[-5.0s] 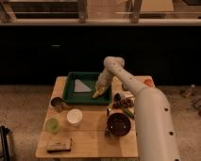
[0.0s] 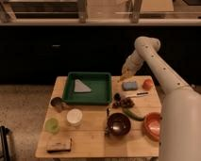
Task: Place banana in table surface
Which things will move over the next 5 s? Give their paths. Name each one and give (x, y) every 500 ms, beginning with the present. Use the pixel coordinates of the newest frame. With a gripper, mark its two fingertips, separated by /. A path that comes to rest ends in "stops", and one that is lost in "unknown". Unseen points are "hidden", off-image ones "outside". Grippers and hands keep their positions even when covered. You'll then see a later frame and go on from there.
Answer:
yellow banana: (124, 77) (126, 77) (128, 78) (130, 78) (132, 79) (133, 79) (135, 80) (136, 85) (138, 90) (139, 96) (139, 102)
robot's right gripper: (123, 76)/(122, 75) (126, 77)/(125, 75) (129, 78)/(128, 76) (131, 79)/(130, 77) (132, 79)/(131, 78) (132, 80)/(131, 78) (134, 81)/(133, 79) (136, 85)/(135, 83) (137, 89)/(136, 87) (139, 95)/(138, 93) (143, 105)/(136, 98)

